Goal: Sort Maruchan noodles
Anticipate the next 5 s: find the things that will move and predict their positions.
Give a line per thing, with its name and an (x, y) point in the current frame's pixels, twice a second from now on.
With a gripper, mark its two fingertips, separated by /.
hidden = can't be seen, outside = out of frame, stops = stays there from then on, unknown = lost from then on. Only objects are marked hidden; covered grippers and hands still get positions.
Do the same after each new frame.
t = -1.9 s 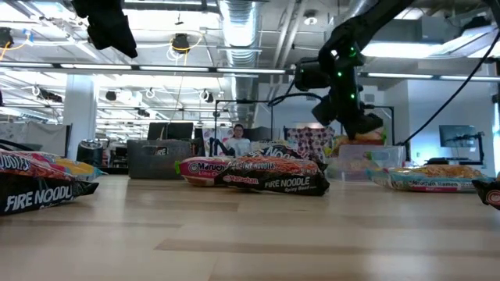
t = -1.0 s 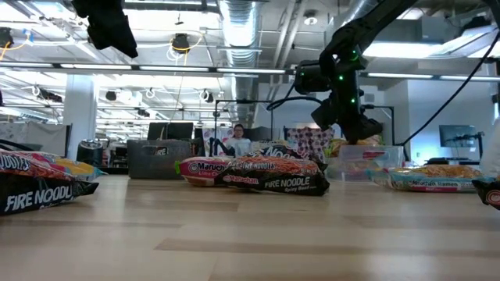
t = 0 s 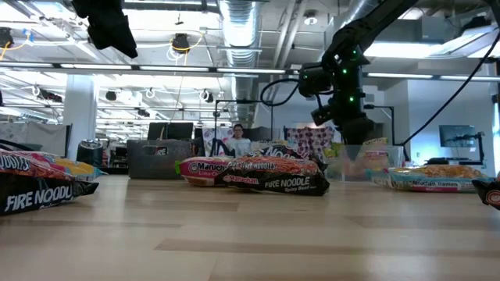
black Fire Noodle packet: (23, 184) (23, 184) (23, 184) (23, 184) (23, 184) (23, 184) (23, 184) (22, 183) (21, 182) (35, 179) (59, 175)
robot's left gripper: (136, 54)/(134, 47) (130, 59)/(128, 52) (122, 62)/(120, 56) (112, 63)/(112, 50) (82, 58)/(86, 38) (29, 74)/(33, 49) outside outside outside outside (64, 164)/(63, 164)
robot's right gripper: (353, 159)/(351, 157) (342, 130)/(342, 128) (336, 115)/(336, 113) (333, 113)/(333, 111) (334, 111)/(335, 110) stops

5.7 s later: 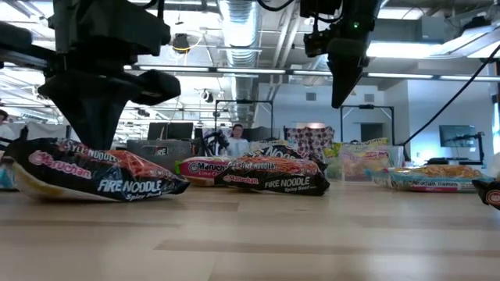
robot's left gripper: (82, 164)/(82, 164) (110, 126)/(110, 126) (83, 125)/(71, 117) outside (21, 140)/outside (5, 138)/outside (95, 129)/(84, 120) (118, 135)/(102, 128) (117, 135)/(100, 128) (104, 160)/(85, 155) (95, 177)/(89, 177)
robot's right gripper: (332, 107)/(334, 108) (332, 107)/(334, 108) (333, 107)/(335, 108) (333, 107)/(335, 108) (334, 109)/(335, 110) (344, 131)/(343, 129) (354, 125)/(353, 124) stops

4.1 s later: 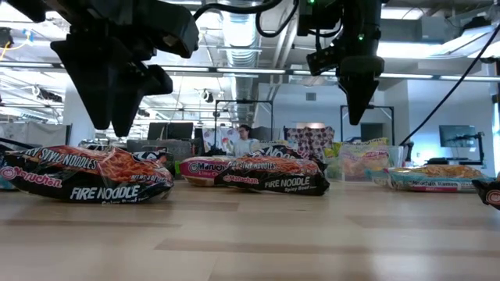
black Fire Noodle packet: (87, 175) (88, 174) (90, 173) (103, 151) (140, 99) (174, 64) (188, 66) (189, 70) (175, 111) (155, 169) (155, 169)
robot's left gripper: (118, 135)/(100, 128) (104, 165)/(85, 162) (93, 176)/(92, 176) (111, 129)/(111, 129) (139, 77)/(139, 77) (175, 40)/(175, 40) (188, 45)/(188, 45) (186, 45)/(186, 45) (185, 45)/(185, 45) (167, 42)/(167, 42) (150, 3)/(150, 3)
robot's right gripper: (354, 125)/(353, 124) (355, 125)/(354, 124) (355, 125)/(354, 124) (349, 114)/(348, 117) (326, 61)/(324, 78) (283, 19)/(282, 47) (259, 9)/(258, 40) (256, 14)/(254, 45) (252, 24)/(253, 58) (245, 44)/(245, 71) (216, 16)/(216, 38)

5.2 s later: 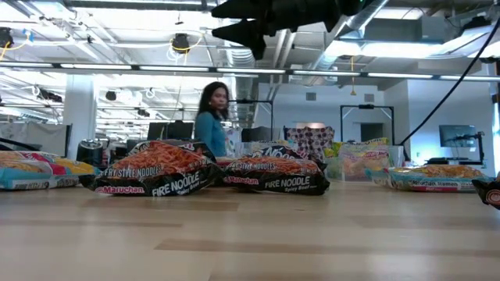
black Fire Noodle packet: (155, 169) (155, 169) (155, 169) (155, 169) (151, 169) (141, 168) (141, 167) (146, 148) (159, 119) (151, 63) (149, 44)
robot's left gripper: outside outside outside outside outside outside outside outside (122, 10)/(120, 1) (134, 10)/outside (137, 1)/outside
robot's right gripper: (212, 8)/(212, 29) outside (184, 13)/(187, 29) (171, 64)/(173, 78) (175, 130)/(177, 135) (186, 170)/(187, 171) (187, 171)/(187, 172) (172, 117)/(172, 117) (180, 89)/(180, 89) (169, 29)/(169, 29) (169, 18)/(169, 18)

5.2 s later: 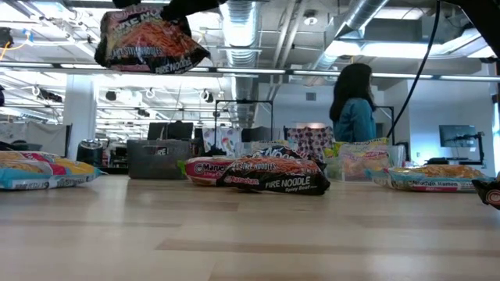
black Fire Noodle packet: (149, 41) (151, 32) (160, 19) (163, 12) (164, 20) (136, 74) (87, 155) stops
robot's left gripper: (137, 1)/outside (135, 18)/outside (140, 25)/(128, 3) (137, 17)/(133, 9) (137, 17)/(137, 17) (137, 37)/(137, 37) (138, 50)/(138, 50) (124, 53)/(121, 49) (111, 65)/(107, 59) (72, 89)/(61, 86) (46, 112)/(29, 114)
robot's right gripper: (165, 14)/(165, 14) (165, 6)/(165, 6) outside outside (172, 5)/(172, 4) (187, 17)/(187, 11) (218, 35)/(218, 29) (219, 38)/(219, 32) (234, 48)/(234, 43) (238, 51)/(239, 47) (238, 52)/(239, 47)

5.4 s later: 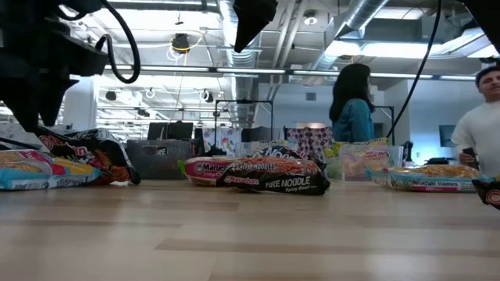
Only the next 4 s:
black Fire Noodle packet: (87, 156) (96, 158) (104, 161) (129, 155) (145, 144) (158, 129) (168, 112) (169, 108) (167, 131)
robot's left gripper: (46, 125)/(29, 130) (70, 132)/(58, 141) (68, 148)/(67, 149) (96, 137)/(96, 137) (126, 117)/(126, 117) (144, 110)/(144, 110) (157, 90)/(157, 90) (159, 84)/(159, 84) (161, 111)/(161, 111)
robot's right gripper: (238, 52)/(240, 48) (238, 52)/(239, 48) (238, 52)/(239, 48) (243, 57)/(244, 52) (265, 32)/(267, 30) (283, 24)/(286, 22) (293, 38)/(297, 36) (299, 42)/(304, 40) (299, 42)/(304, 40)

